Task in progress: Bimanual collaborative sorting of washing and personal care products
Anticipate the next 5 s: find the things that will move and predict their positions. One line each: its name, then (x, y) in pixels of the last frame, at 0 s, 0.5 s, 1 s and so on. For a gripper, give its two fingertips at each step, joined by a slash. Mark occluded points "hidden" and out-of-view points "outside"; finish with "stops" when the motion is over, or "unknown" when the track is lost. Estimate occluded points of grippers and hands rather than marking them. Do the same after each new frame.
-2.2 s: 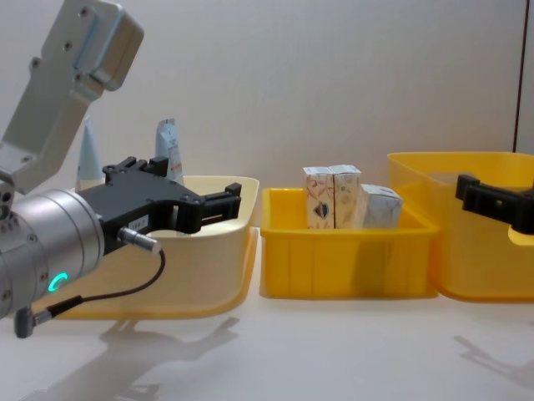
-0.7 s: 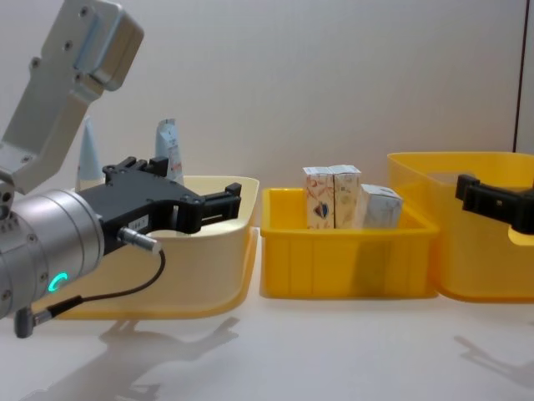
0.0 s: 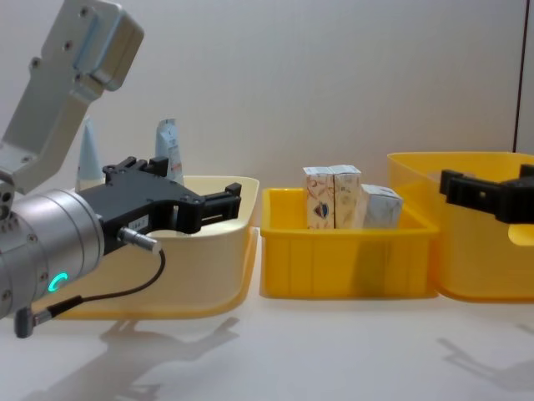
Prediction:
white patterned carton: (374, 235) (374, 235) (374, 235) (374, 235) (374, 235) (374, 235) (374, 235) (373, 235) (369, 234) (360, 212) (348, 185)
right gripper: (445, 183)/(525, 177) (421, 195)/(488, 192) (385, 195)/(439, 190) (343, 189)/(384, 184) (341, 191)/(389, 186) (339, 194)/(395, 187) (336, 195)/(399, 189) (331, 195)/(396, 191) (341, 195)/(386, 193) (338, 174)/(379, 172) (332, 148)/(373, 146)

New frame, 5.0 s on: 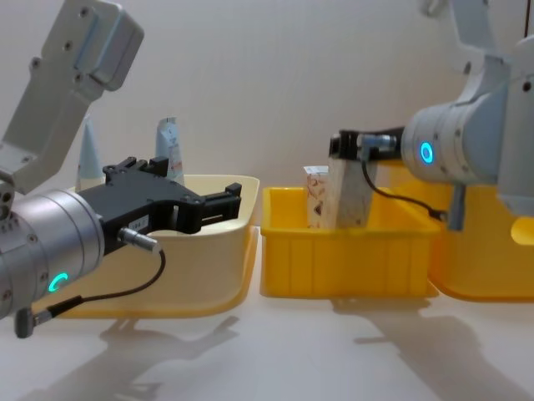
white patterned carton: (348, 185) (350, 99) (411, 127) (472, 155) (512, 185) (519, 218) (523, 238) stops
left gripper: (162, 168)/(236, 200) (162, 168)/(236, 200) (162, 168)/(236, 200) (162, 168)/(236, 200) (161, 166)/(235, 198) (160, 161)/(233, 192) (157, 158)/(228, 187) (148, 159)/(216, 182) (133, 162)/(201, 179) (126, 166)/(192, 178) (126, 171)/(188, 179)
right gripper: (332, 148)/(373, 146) (339, 53)/(378, 55) (399, 45)/(438, 47) (459, 37)/(498, 38) (498, 37)/(532, 39) (503, 51)/(532, 53) (507, 60)/(532, 62) stops

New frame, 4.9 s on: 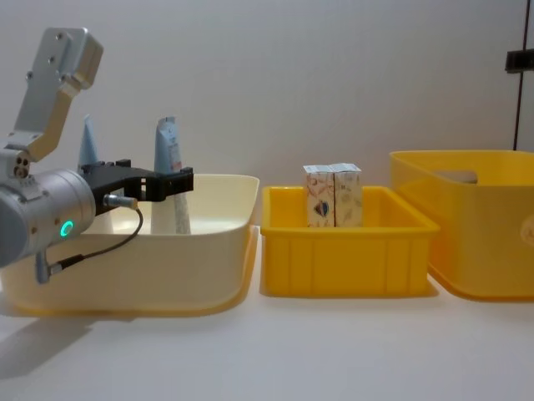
blue and white tube: (170, 197) (170, 196) (166, 195) (156, 195) (156, 195) (162, 187) (170, 175) (169, 153) (180, 115) (191, 77) (203, 39)
left gripper: (125, 170)/(189, 180) (127, 171)/(188, 179) (136, 172)/(182, 178) (150, 175)/(170, 176) (152, 175)/(169, 177) (160, 165)/(179, 169) (170, 154)/(189, 160) (169, 132)/(189, 138) (180, 90)/(199, 94) (191, 48)/(210, 50) (201, 7)/(220, 7)
right gripper: (508, 62)/(532, 63) (508, 62)/(532, 63) (508, 62)/(532, 63) (508, 62)/(532, 63) (508, 62)/(532, 63) (508, 62)/(532, 63) (508, 62)/(532, 63) (508, 62)/(532, 63) (488, 58)/(526, 60) (469, 54)/(519, 58) (449, 50)/(511, 55)

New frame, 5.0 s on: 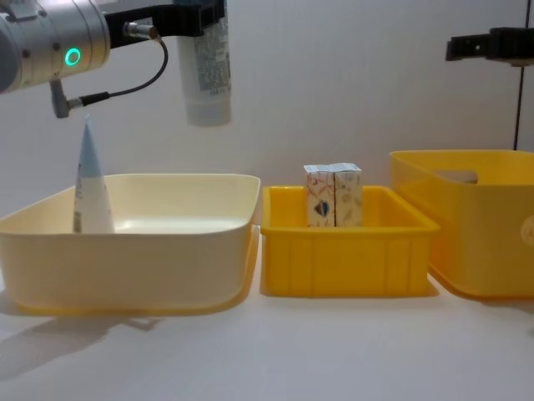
blue and white tube: (203, 39) (205, 48) (209, 50) (215, 49) (219, 50) (219, 57) (221, 62) (221, 66) stops
left gripper: (201, 7)/(220, 7) (202, 16)/(221, 17) (205, 18)/(224, 20) (212, 17)/(231, 18) (217, 17)/(236, 19) (217, 23)/(237, 25) (218, 29)/(238, 31) (219, 33)/(239, 35) stops
right gripper: (449, 50)/(511, 55) (415, 55)/(475, 61) (368, 69)/(424, 73) (311, 92)/(366, 86) (258, 112)/(313, 93) (229, 119)/(280, 94) (212, 121)/(265, 97) (201, 119)/(255, 99) (199, 115)/(242, 101) (200, 113)/(233, 102) (201, 113)/(231, 103)

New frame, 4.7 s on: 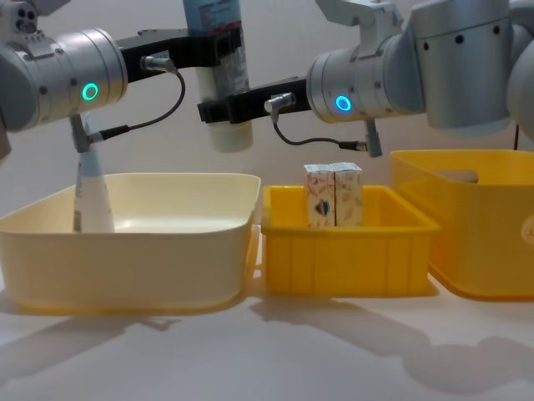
blue and white tube: (220, 67) (220, 67) (220, 67) (220, 67) (220, 67) (227, 63) (284, 48) (360, 34) (425, 27) (446, 47) (466, 67)
left gripper: (218, 36)/(238, 38) (218, 36)/(238, 38) (218, 36)/(238, 38) (218, 36)/(238, 38) (215, 36)/(240, 39) (203, 35)/(252, 40) (197, 36)/(257, 40) stops
right gripper: (201, 113)/(231, 103) (201, 113)/(231, 103) (201, 113)/(231, 103) (201, 113)/(231, 103) (201, 113)/(231, 103) (208, 108)/(238, 98) (264, 93)/(296, 84) (340, 78)/(372, 71) (405, 69)/(438, 64) (424, 86)/(457, 81) (443, 103)/(477, 98)

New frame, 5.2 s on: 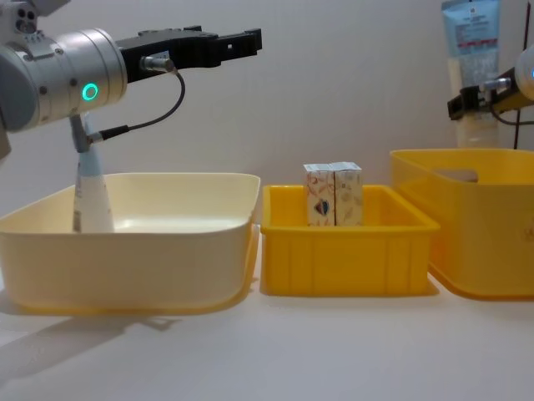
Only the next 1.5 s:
blue and white tube: (474, 74) (467, 97) (460, 122) (462, 182)
right gripper: (451, 110)/(485, 105) (448, 133)/(483, 128) (446, 157)/(481, 151) (441, 167)/(489, 164)

